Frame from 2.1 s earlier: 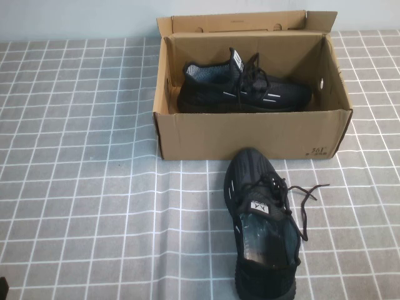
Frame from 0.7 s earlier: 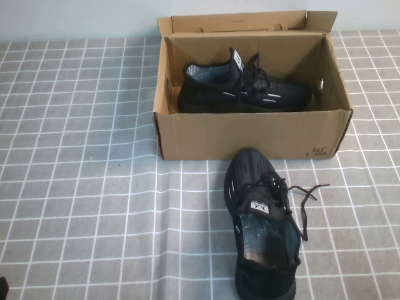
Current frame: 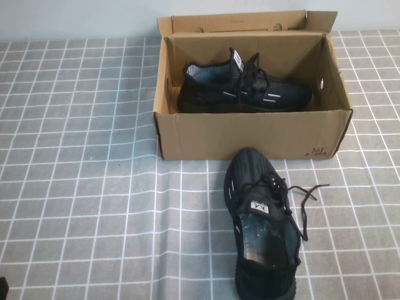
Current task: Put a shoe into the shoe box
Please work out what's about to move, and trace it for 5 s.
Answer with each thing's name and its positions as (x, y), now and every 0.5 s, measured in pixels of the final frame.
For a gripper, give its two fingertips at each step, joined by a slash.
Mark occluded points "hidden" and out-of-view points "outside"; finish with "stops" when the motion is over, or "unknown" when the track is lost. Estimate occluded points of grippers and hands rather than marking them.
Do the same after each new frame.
black sneaker: (262, 226) (262, 226) (262, 226) (262, 226) (262, 226) (262, 226) (262, 226) (277, 216) (300, 208) (306, 211) (311, 214)
robot's left gripper: (1, 284)/(1, 284) (1, 284)/(1, 284) (1, 284)/(1, 284) (1, 284)/(1, 284) (1, 284)/(1, 284) (1, 284)/(1, 284) (1, 284)/(1, 284) (1, 284)/(1, 284) (1, 284)/(1, 284) (1, 284)/(1, 284) outside
robot's right gripper: outside outside (349, 203)/(349, 203) (262, 247)/(270, 222) (253, 230)/(260, 199) (259, 212)/(269, 184) (261, 204)/(264, 199) (267, 200)/(267, 199) (303, 155)/(304, 154) (315, 162)/(316, 161) (313, 159)/(314, 158)

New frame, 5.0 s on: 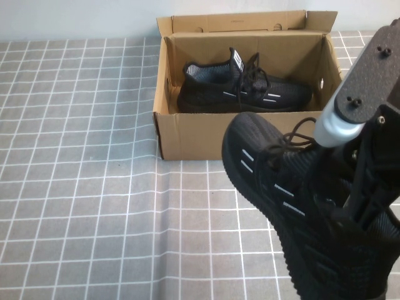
black sneaker: (311, 214) (303, 216) (304, 196) (317, 131) (319, 86) (302, 98) (292, 106) (293, 108) (293, 108) stops
robot's left gripper: outside (1, 238)/(1, 238) (105, 171)/(105, 171) (149, 107)/(149, 107) (153, 81)/(153, 81) (174, 57)/(174, 58) (222, 65)/(226, 93) (252, 60)/(260, 95) (255, 43)/(271, 71) (250, 57)/(259, 92) (255, 35)/(263, 71)
robot's right gripper: (313, 159)/(314, 158) (299, 165)/(299, 164) (294, 165)/(295, 165) (323, 64)/(324, 64) (309, 22)/(309, 22) (273, 64)/(273, 64) (277, 66)/(277, 65) stops

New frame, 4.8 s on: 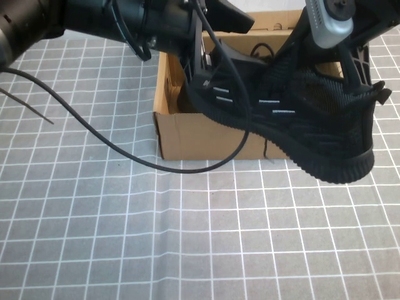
black sneaker: (289, 107) (302, 103) (309, 99) (307, 96) (305, 93) (275, 73) (261, 49) (266, 60) (266, 86) (259, 91) (252, 100)
robot's left gripper: (252, 31)/(261, 68) (273, 60)/(279, 95) (282, 85)/(286, 118) (282, 86)/(285, 99) (278, 90)/(279, 92) (258, 64)/(259, 66) (249, 40)/(250, 42) (260, 13)/(261, 15) (256, 76)/(257, 78) (245, 79)/(245, 80) (247, 98)/(247, 100)
robot's right gripper: (278, 66)/(278, 65) (282, 69)/(281, 68) (282, 71)/(282, 70) (281, 69)/(280, 68) (289, 76)/(290, 57) (357, 21)/(361, 16) outside outside outside outside outside

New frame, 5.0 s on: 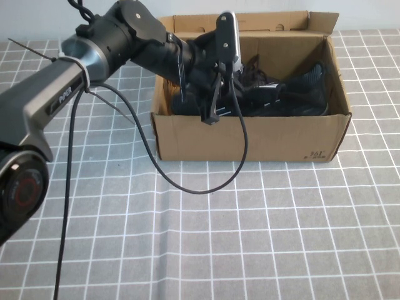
black sneaker: (252, 100) (249, 107) stops
robot's left gripper: (247, 98)/(247, 100) (247, 110)/(247, 111) (249, 76)/(252, 102) (246, 8)/(250, 11) outside (40, 85)/(40, 85) (29, 192)/(29, 192) (43, 245)/(44, 245) (58, 267)/(58, 268) stops

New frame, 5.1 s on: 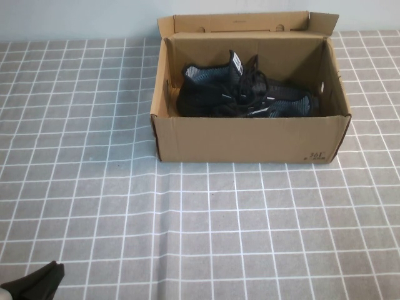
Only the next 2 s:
robot's left gripper: (59, 268)/(59, 268) (59, 268)/(59, 269) (59, 268)/(59, 269) (59, 268)/(59, 269) (37, 245)/(37, 245)

